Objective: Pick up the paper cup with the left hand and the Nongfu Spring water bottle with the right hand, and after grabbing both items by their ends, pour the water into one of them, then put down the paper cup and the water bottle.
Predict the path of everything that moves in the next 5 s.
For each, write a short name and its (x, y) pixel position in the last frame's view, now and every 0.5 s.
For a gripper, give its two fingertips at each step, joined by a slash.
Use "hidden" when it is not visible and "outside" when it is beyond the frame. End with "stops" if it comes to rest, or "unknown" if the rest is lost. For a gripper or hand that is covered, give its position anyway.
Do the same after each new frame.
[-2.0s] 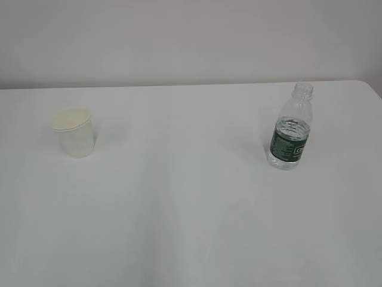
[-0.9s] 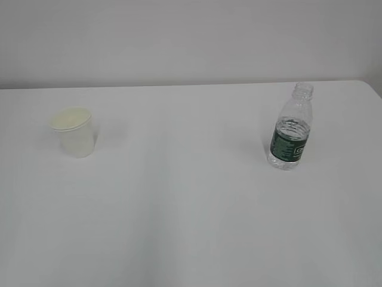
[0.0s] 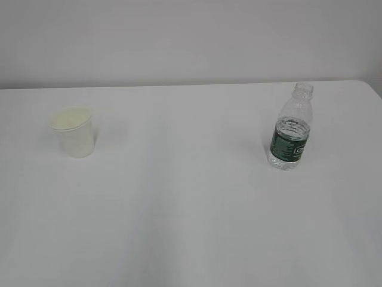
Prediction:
robot's right gripper: outside outside outside outside outside outside (354, 68)/outside (323, 93)/(361, 80) (315, 126)/(351, 113) (320, 176)/(355, 163) (322, 188)/(357, 176)

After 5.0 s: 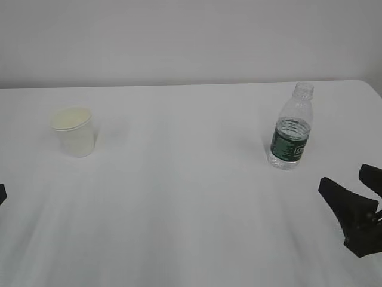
robot's left gripper: outside outside outside/(4, 179) outside/(27, 192) (1, 200)/(35, 203) (7, 180)/(41, 183) (8, 180)/(42, 184) (11, 181)/(44, 184) stops
robot's right gripper: (323, 186)/(357, 173) (319, 203)/(352, 193) (311, 185)/(344, 176) (306, 175)/(338, 166) (307, 162)/(341, 154) (295, 165)/(327, 158) (286, 163)/(316, 156) (280, 160)/(309, 153) (281, 153)/(310, 148) (276, 149)/(304, 144) (271, 146)/(299, 141)

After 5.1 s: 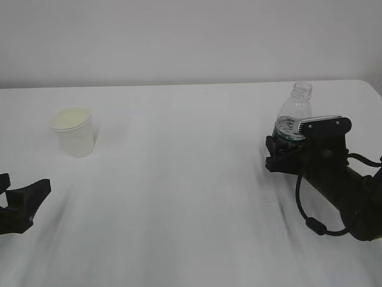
clear water bottle with green label: (291, 127) (290, 127) (290, 127) (290, 127) (291, 125) (296, 122) (298, 128) (300, 134) stops
robot's left gripper: (12, 181)/(45, 185) (12, 181)/(45, 185) (12, 181)/(45, 185) (12, 181)/(45, 185) (12, 181)/(45, 185) (12, 181)/(45, 185) (12, 181)/(45, 185) (12, 180)/(45, 185) (17, 165)/(50, 170) (23, 160)/(56, 164) (36, 157)/(67, 160)
robot's right gripper: (270, 143)/(298, 138) (269, 139)/(296, 134) (268, 137)/(295, 133) (270, 137)/(292, 133) (269, 140)/(291, 134) (275, 132)/(297, 125) (277, 141)/(300, 134) (276, 148)/(299, 140) stops

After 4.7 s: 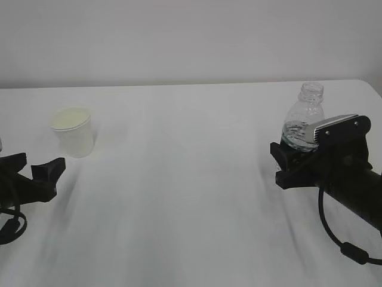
robot's left gripper: (28, 160)/(60, 163) (39, 147)/(70, 151) (41, 140)/(70, 145) (53, 152)/(80, 157) (56, 159)/(83, 163) (56, 144)/(83, 147) (61, 147)/(87, 150) (64, 134)/(90, 138) (68, 131)/(93, 134) (71, 129)/(95, 132) (75, 130)/(95, 133)

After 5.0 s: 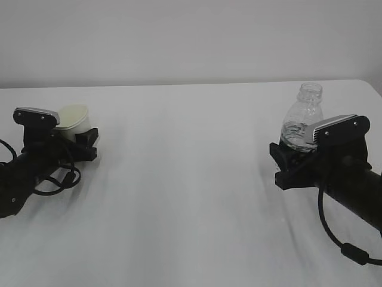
white paper cup: (74, 129) (76, 136) (87, 146) (111, 167) (144, 181) (176, 189) (196, 199) (207, 209) (208, 207) stops
clear water bottle with green label: (298, 135) (294, 136) (289, 139) (279, 145) (271, 150) (265, 156) (261, 155) (256, 149) (249, 139) (240, 135) (236, 138)
robot's left gripper: (75, 130)/(95, 133) (76, 137)/(95, 142) (96, 147)/(113, 155) (120, 167)/(131, 182) (156, 186)/(165, 206) (189, 182)/(199, 207) (210, 199)/(219, 227) (223, 211)/(232, 243) (223, 210)/(233, 242) (222, 206)/(232, 236) (222, 205)/(232, 235)
robot's right gripper: (273, 149)/(296, 141) (271, 150)/(293, 141) (265, 153)/(286, 143) (254, 160)/(274, 147) (247, 166)/(265, 152) (240, 174)/(256, 157) (234, 170)/(250, 151) (228, 171)/(242, 149) (222, 156)/(235, 133) (214, 158)/(226, 133) (214, 155)/(224, 127)

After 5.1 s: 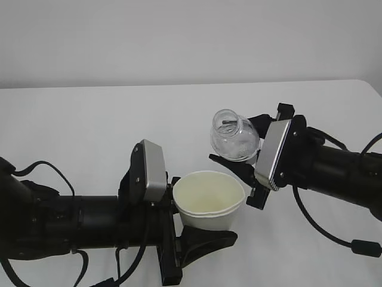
white paper cup: (209, 205) (208, 205) (209, 205) (209, 204) (208, 202) (208, 202) (206, 195) (205, 192) stops
clear water bottle with green label: (236, 138) (236, 137) (238, 134) (238, 134) (238, 136) (239, 137) (240, 130) (240, 130) (240, 129) (241, 124) (242, 121)
robot's left gripper: (222, 205)/(232, 235) (221, 204)/(232, 234) (222, 204)/(232, 235) (221, 202)/(231, 234) (220, 200)/(231, 231) (220, 199)/(231, 230) (218, 194)/(230, 223) (217, 190)/(229, 219) stops
robot's right gripper: (215, 153)/(225, 125) (218, 148)/(227, 120) (222, 143)/(231, 115) (223, 141)/(232, 113) (224, 141)/(232, 113) (226, 140)/(232, 112) (227, 133)/(233, 105) (228, 129)/(235, 102) (230, 126)/(236, 98) (231, 117)/(237, 89) (232, 117)/(237, 89)

